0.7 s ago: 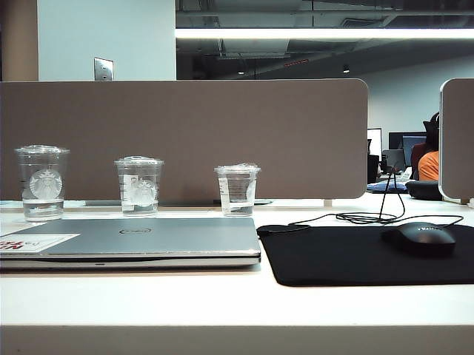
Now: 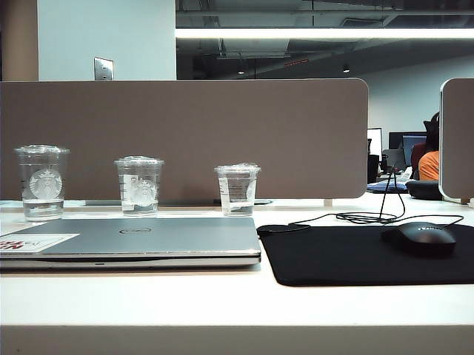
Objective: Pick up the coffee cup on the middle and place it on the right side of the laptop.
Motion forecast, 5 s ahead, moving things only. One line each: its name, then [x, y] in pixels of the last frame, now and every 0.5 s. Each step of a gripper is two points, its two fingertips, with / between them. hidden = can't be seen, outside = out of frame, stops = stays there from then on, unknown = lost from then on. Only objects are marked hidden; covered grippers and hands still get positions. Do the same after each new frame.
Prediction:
clear lidded plastic coffee cup: [139, 186] [139, 186] [139, 186] [139, 186] [139, 186] [139, 186] [139, 186] [142, 179] [149, 155] [195, 80] [276, 73]
robot's left gripper: outside outside [7, 8]/outside [64, 96]/[111, 93] [105, 157]/[147, 157] [118, 180]/[157, 182] [123, 181]/[161, 184] [131, 181]/[155, 182] [141, 144]/[165, 144] [180, 61]/[197, 49] [278, 74]/[296, 56]
robot's right gripper: outside outside outside outside [354, 42]/[354, 42] [347, 47]/[347, 47] [347, 58]/[347, 58] [347, 58]/[347, 58] [350, 58]/[350, 58] [371, 14]/[371, 14] outside

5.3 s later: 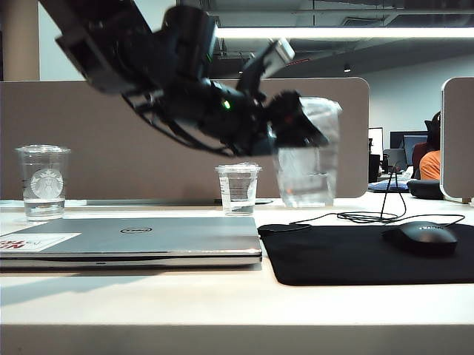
clear lidded plastic coffee cup: [305, 152] [318, 193] [316, 197] stops
robot's left gripper: [300, 145]/[327, 139] [306, 190]/[349, 191] [295, 180]/[343, 177] [244, 121]/[287, 111] outside [65, 107]/[67, 107] [23, 155]/[26, 154] outside outside outside outside

